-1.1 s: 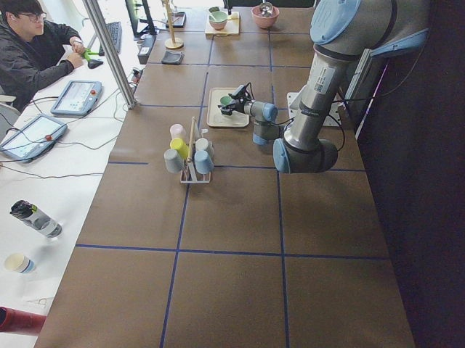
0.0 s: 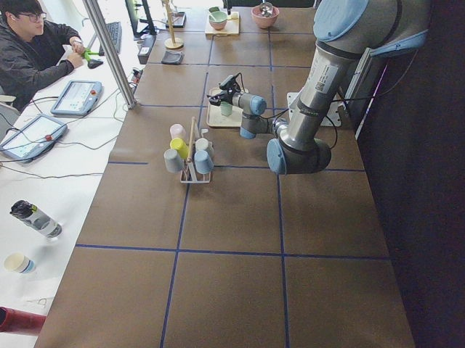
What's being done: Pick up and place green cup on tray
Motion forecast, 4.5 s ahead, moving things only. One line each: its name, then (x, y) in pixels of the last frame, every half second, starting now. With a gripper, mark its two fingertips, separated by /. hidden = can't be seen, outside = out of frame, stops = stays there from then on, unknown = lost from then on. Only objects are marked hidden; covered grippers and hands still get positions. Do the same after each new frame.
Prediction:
robot's left gripper: (207, 96)/(218, 85) (204, 89)/(216, 80) (204, 92)/(215, 84) (200, 105)/(211, 96) (197, 126)/(205, 113) (191, 165)/(198, 148) (197, 210)/(202, 188) (211, 248)/(214, 222) stops
robot's right gripper: (229, 15)/(225, 10) (229, 15)/(225, 10) (229, 15)/(225, 10) (229, 14)/(225, 8) (235, 4)/outside (241, 2)/outside stops

